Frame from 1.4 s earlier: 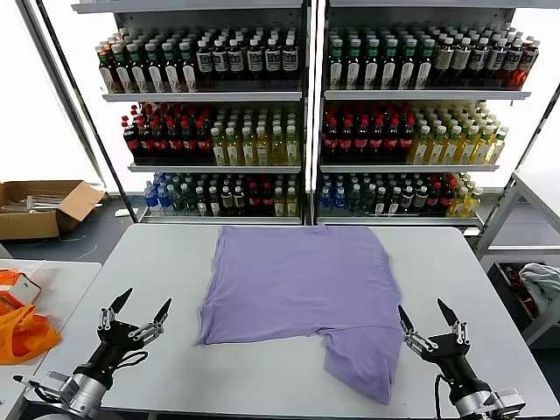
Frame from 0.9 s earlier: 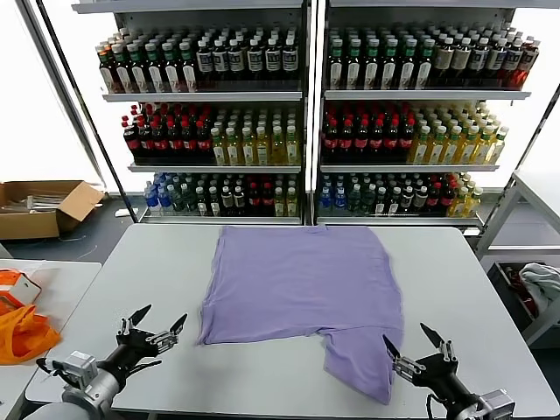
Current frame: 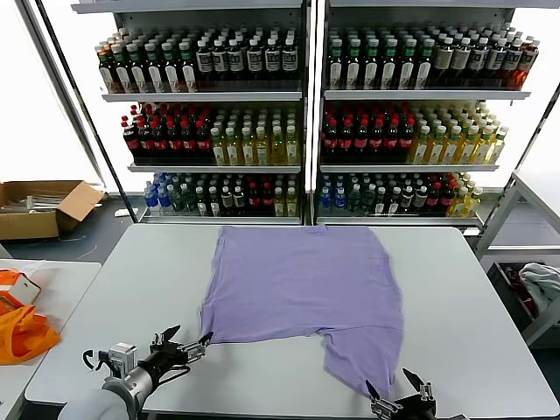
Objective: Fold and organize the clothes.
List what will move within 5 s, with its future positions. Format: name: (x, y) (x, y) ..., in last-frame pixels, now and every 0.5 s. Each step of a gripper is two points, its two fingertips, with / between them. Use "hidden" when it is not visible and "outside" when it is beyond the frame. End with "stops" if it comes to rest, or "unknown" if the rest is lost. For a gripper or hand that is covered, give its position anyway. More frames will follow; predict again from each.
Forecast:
purple T-shirt: (307, 293) (307, 293) (308, 293) (303, 296) (299, 309) (298, 303) (292, 286) (289, 279) stops
robot's left gripper: (186, 325)/(217, 331) (204, 330)/(222, 333) (212, 335)/(214, 336) (201, 336)/(203, 336) (193, 347)/(195, 348) (189, 328)/(191, 328) (186, 297)/(188, 297) (191, 278)/(195, 278) (172, 276)/(193, 277) (179, 294)/(207, 295) (188, 302)/(201, 303)
robot's right gripper: (396, 380)/(364, 389) (383, 384)/(371, 387) (378, 380)/(376, 380) (379, 384)/(376, 385) (375, 397)/(372, 398) (375, 336)/(372, 337) (363, 282)/(361, 282) (349, 262)/(342, 263) (373, 274)/(347, 278) (381, 312)/(358, 314) (369, 324)/(364, 325)

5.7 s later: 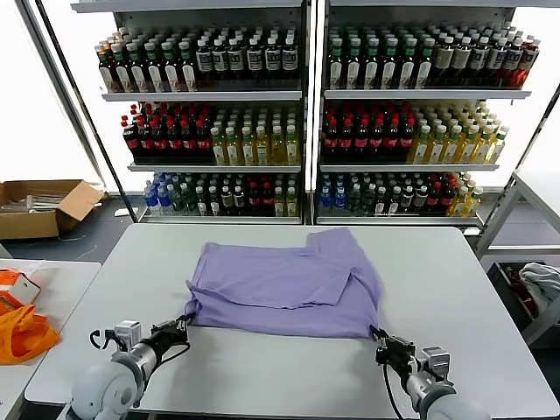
purple T-shirt: (291, 288) (286, 316) (284, 325) stops
robot's left gripper: (194, 316)/(195, 316) (183, 349)/(186, 349) (154, 357)/(175, 357) (147, 316)/(181, 322) (166, 279)/(193, 287) (178, 265)/(203, 273) (187, 267)/(211, 274) (198, 277)/(209, 280) (206, 275)/(208, 275) (201, 264)/(202, 265) (195, 276)/(197, 277)
robot's right gripper: (373, 336)/(371, 336) (374, 369)/(371, 370) (389, 354)/(366, 360) (388, 294)/(356, 305) (369, 256)/(342, 265) (365, 247)/(339, 254) (355, 252)/(331, 258) (340, 259)/(330, 262) (334, 251)/(333, 251) (342, 248)/(340, 248) (362, 271)/(360, 271)

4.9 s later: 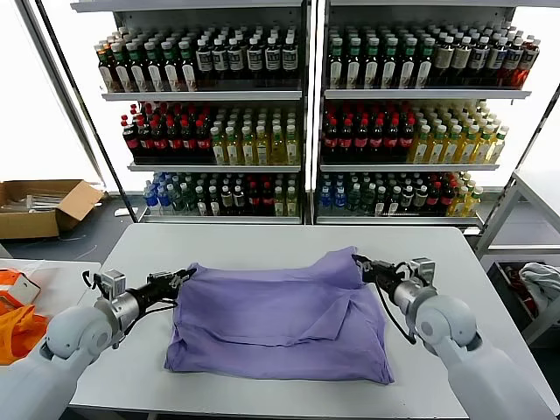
purple T-shirt: (282, 321) (283, 335) (281, 343) (280, 347) (280, 347) (280, 347) (278, 347) (259, 342) (228, 334) (198, 326) (223, 333)
robot's left gripper: (196, 271)/(197, 272) (195, 306)/(197, 307) (186, 330)/(188, 331) (173, 332)/(182, 336) (149, 324)/(181, 333) (147, 341)/(183, 339) (166, 352)/(180, 349) (162, 338)/(164, 338) (98, 297)/(101, 297) (131, 271)/(133, 272) (201, 288)/(203, 289)
robot's right gripper: (359, 265)/(357, 265) (368, 307)/(366, 307) (367, 348)/(365, 348) (371, 352)/(362, 354) (413, 321)/(381, 324) (432, 320)/(394, 322) (434, 318)/(396, 320) (435, 317)/(397, 319) (436, 317)/(398, 318) (438, 320)/(399, 320) (433, 321)/(395, 321)

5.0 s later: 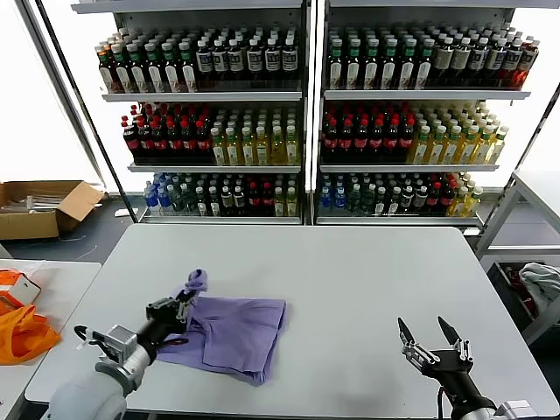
purple T-shirt: (223, 333) (226, 336) (226, 336) (226, 336) (226, 336) (226, 336) (216, 334) (148, 319) (80, 303) (120, 303) (187, 306)
robot's left gripper: (201, 288)/(203, 289) (239, 310)/(246, 314) (241, 312)/(267, 326) (178, 292)/(212, 302) (155, 309)/(188, 308) (171, 321)/(199, 318) (186, 325)/(195, 324) (119, 308)/(121, 308) (37, 269)/(40, 269) (136, 273)/(138, 273) (264, 303)/(266, 303)
robot's right gripper: (433, 321)/(395, 321) (427, 321)/(389, 322) (423, 319)/(385, 320) (420, 321)/(383, 322) (418, 320)/(381, 321) (420, 320)/(383, 321) (421, 318)/(384, 319) (426, 315)/(389, 316) stops

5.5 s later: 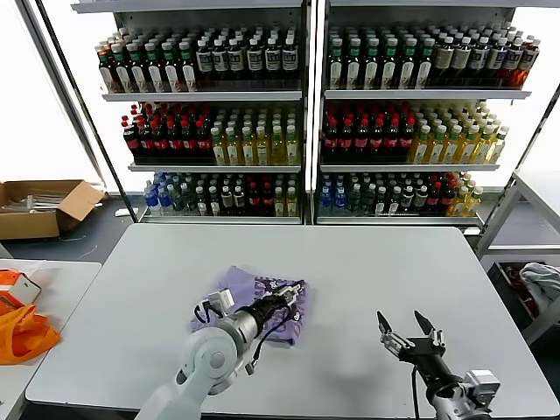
purple T-shirt: (254, 309) (254, 309) (249, 306) (275, 310) (285, 309) (296, 309) (306, 308) stops
robot's left gripper: (288, 284)/(304, 280) (231, 259)/(257, 252) (177, 246)/(205, 238) (161, 247)/(189, 237) (170, 246)/(197, 237) (174, 245)/(202, 236) (170, 248)/(198, 240) (167, 251)/(195, 242) (154, 253)/(183, 246) (132, 266)/(165, 261) (119, 275)/(154, 271)
robot's right gripper: (408, 315)/(372, 315) (332, 317)/(302, 315) (288, 322)/(272, 322) (312, 316)/(310, 317) (353, 303)/(343, 308) (356, 269)/(326, 278) (315, 277)/(284, 283) (311, 278)/(279, 286) (349, 259)/(314, 264) (426, 278)/(389, 277) (449, 288)/(410, 286)

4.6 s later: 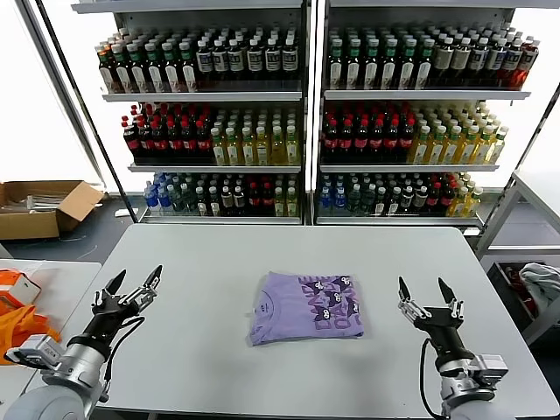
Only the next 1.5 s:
robot's left gripper: (128, 269)/(161, 265) (119, 275)/(154, 271) (113, 279)/(149, 275) (109, 285)/(146, 283)
robot's right gripper: (435, 281)/(398, 279) (449, 288)/(410, 286) (448, 292)/(408, 291) (458, 302)/(418, 300)

